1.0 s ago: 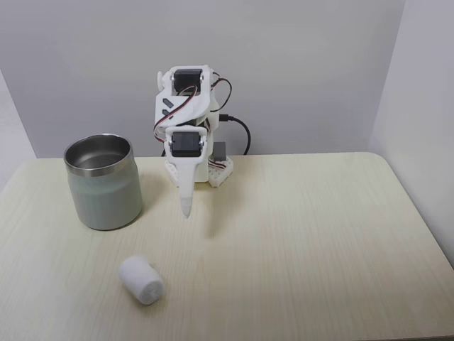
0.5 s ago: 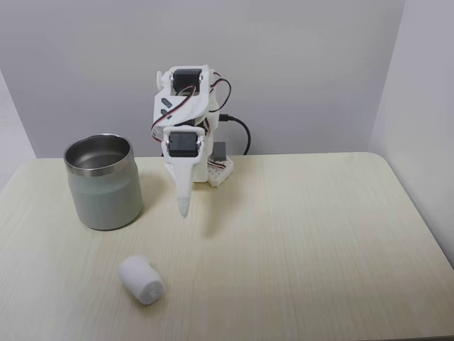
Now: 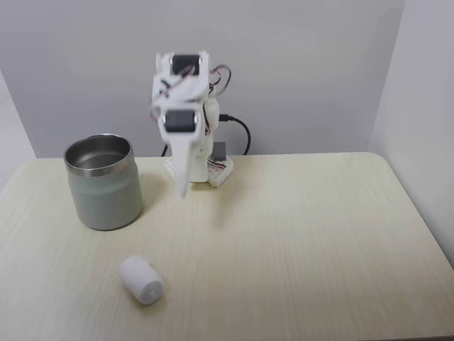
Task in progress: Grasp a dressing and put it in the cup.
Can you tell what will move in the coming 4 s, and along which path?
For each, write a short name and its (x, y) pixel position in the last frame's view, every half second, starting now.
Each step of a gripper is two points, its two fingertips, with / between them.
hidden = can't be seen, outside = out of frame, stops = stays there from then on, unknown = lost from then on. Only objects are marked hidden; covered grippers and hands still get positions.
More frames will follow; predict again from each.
white gauze roll: (141, 280) (141, 280) (141, 280) (144, 277) (146, 261) (129, 211) (101, 153) (86, 138) (84, 137)
white robot gripper: (182, 198)/(183, 193) (160, 200)/(174, 195) (131, 258)/(161, 234) (125, 283)/(152, 256) (130, 270)/(145, 248) (112, 220)/(130, 199) (81, 163)/(103, 144) (68, 145)/(87, 131) (67, 143)/(84, 130)

